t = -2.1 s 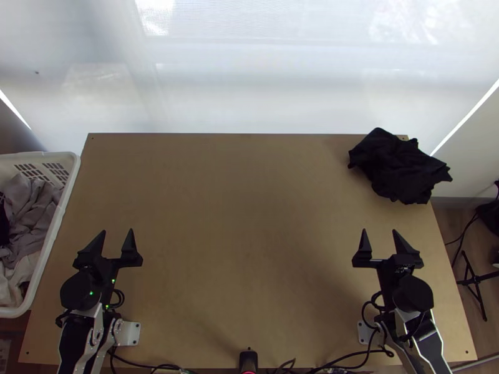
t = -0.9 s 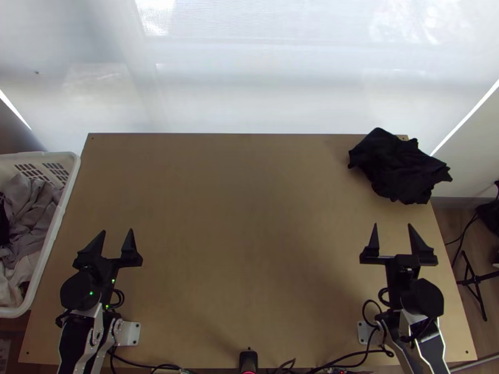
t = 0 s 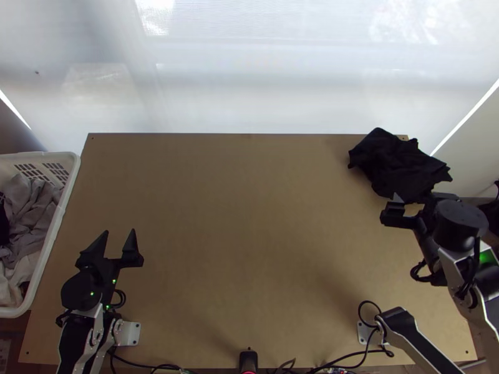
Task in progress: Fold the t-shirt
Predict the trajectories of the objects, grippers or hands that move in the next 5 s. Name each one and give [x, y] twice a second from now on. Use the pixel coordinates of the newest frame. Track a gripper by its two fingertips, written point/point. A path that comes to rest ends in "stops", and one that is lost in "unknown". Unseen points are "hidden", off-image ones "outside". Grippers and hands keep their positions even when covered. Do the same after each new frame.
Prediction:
grey t-shirt: [28, 218] [28, 218] [28, 218] [28, 218] [28, 218] [28, 218] [28, 218] [28, 217] [26, 214] [22, 204] [37, 187]
robot's left gripper: [111, 233]/[138, 232] [86, 227]/[116, 221] [56, 220]/[87, 206] [11, 216]/[40, 198] [9, 238]/[33, 222] [13, 254]/[34, 237] [20, 253]/[37, 239] [27, 245]/[28, 244] [11, 233]/[11, 233] outside outside
robot's right gripper: [390, 192]/[430, 196] [385, 186]/[424, 190] [384, 177]/[423, 182] [389, 184]/[430, 187] [385, 197]/[425, 192] [385, 210]/[424, 203] [387, 219]/[426, 212] [388, 221]/[427, 214] [388, 224]/[426, 217] [386, 221]/[425, 213] [389, 218]/[430, 210]

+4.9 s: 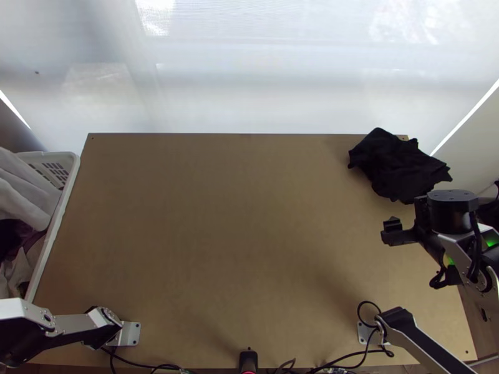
grey t-shirt: [21, 191] [99, 174] [176, 169] [232, 211] [232, 230] [232, 231] [233, 232] [234, 231] [236, 226] [254, 207] [294, 166]
robot's left gripper: outside outside [179, 119]/[179, 119] [295, 195]/[300, 201] [276, 188]/[297, 213] [190, 177]/[216, 190] [172, 193]/[197, 205] [174, 196]/[199, 207] [174, 197]/[199, 208] [174, 193]/[199, 205] [173, 192]/[198, 203]
robot's right gripper: [388, 218]/[429, 210] [393, 212]/[436, 201] [397, 205]/[440, 195] [406, 210]/[450, 202] [383, 223]/[421, 209] [316, 232]/[340, 210] [304, 252]/[323, 235] [304, 254]/[319, 242] [304, 224]/[304, 224] [304, 152]/[304, 152] [334, 72]/[334, 72]

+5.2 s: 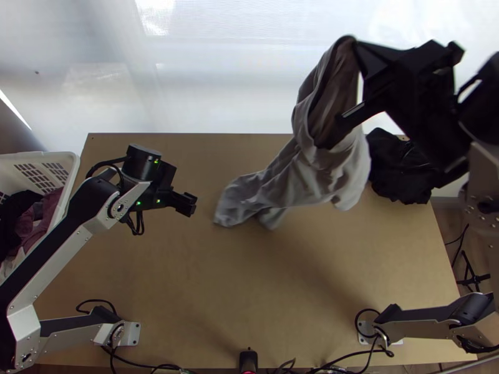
grey t-shirt: [310, 150] [341, 136] [291, 164] [281, 206] [276, 231] [279, 229] [281, 228] [282, 227] [287, 213] [287, 184] [281, 157]
robot's left gripper: [172, 190]/[197, 202] [166, 189]/[192, 200] [162, 191]/[188, 202] [164, 191]/[190, 201] [181, 187]/[206, 200] [217, 191]/[239, 206] [245, 197]/[265, 213] [265, 208]/[266, 209] [251, 179]/[251, 179] [217, 114]/[217, 114] [181, 81]/[181, 81]
robot's right gripper: [350, 35]/[350, 35] outside [320, 31]/[320, 30] [295, 130]/[295, 130] [320, 147]/[320, 147] [327, 145]/[327, 145] [329, 144]/[329, 144] [334, 140]/[334, 140] [341, 132]/[342, 132] [344, 104]/[344, 104] [376, 84]/[376, 84]

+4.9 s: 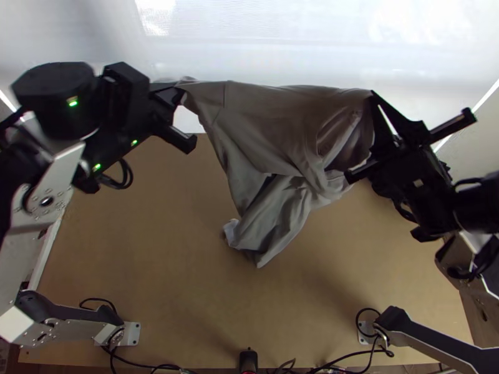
grey t-shirt: [283, 156] [275, 159] [267, 163] [261, 168] [262, 175] [258, 183] [244, 191] stops
robot's left gripper: [189, 86]/[189, 86] [127, 53]/[127, 53] [177, 38]/[177, 38] [235, 63]/[235, 63] [237, 85]/[237, 85] [205, 88]/[205, 88] [186, 87]/[213, 95] [193, 107]/[222, 120] [204, 173]/[228, 192] [233, 228]/[246, 254] [252, 244]/[261, 270]
robot's right gripper: [367, 86]/[367, 86] [412, 70]/[412, 70] [355, 90]/[355, 90] [348, 115]/[348, 115] [350, 136]/[350, 136] [340, 134]/[349, 128] [333, 139]/[360, 124] [317, 166]/[340, 150] [305, 172]/[325, 158] [307, 174]/[317, 167] [310, 172]/[311, 172]

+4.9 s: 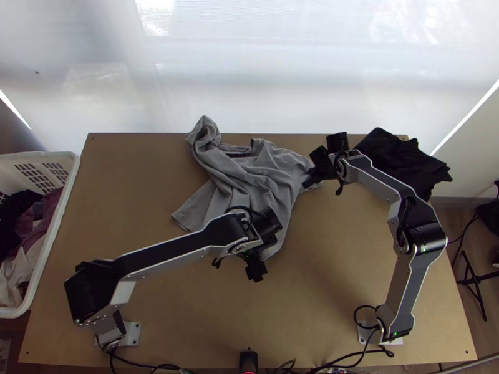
grey t-shirt: [244, 191] [246, 190] [245, 186] [242, 178] [249, 168] [254, 162] [259, 175] [263, 199] [262, 228] [256, 235] [257, 235]
robot's left gripper: [248, 243]/[258, 270] [265, 252]/[269, 264] [264, 240]/[264, 240] [245, 205]/[245, 205] [221, 171]/[221, 171] [175, 148]/[175, 148] [107, 110]/[107, 110] [142, 136]/[142, 136] [202, 197]/[202, 197] [214, 210]/[214, 210] [205, 212]/[218, 224]
robot's right gripper: [310, 172]/[311, 172] [315, 169]/[315, 168] [321, 162]/[322, 162] [329, 148]/[329, 147] [345, 109]/[346, 108] [385, 81]/[386, 81] [424, 81]/[425, 80] [413, 112]/[414, 111] [346, 163]/[346, 162] [337, 168]/[338, 168] [345, 170]/[346, 169]

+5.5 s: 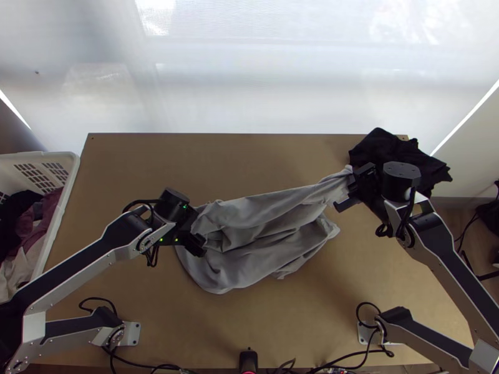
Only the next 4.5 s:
grey t-shirt: [258, 236] [258, 236] [257, 234] [254, 226] [252, 205] [249, 179] [244, 185] [247, 203] [260, 223] [274, 228]
robot's left gripper: [189, 231]/[204, 243] [188, 232]/[202, 243] [198, 230]/[198, 230] [184, 194]/[184, 194] [146, 145]/[146, 145] [84, 104]/[84, 104] outside outside outside [76, 161]/[76, 161]
robot's right gripper: [348, 172]/[348, 171] [347, 171]/[347, 171] [346, 170]/[347, 169] [354, 150]/[355, 149] [369, 121]/[370, 120] [404, 104]/[405, 103] [493, 94]/[494, 93] outside outside outside

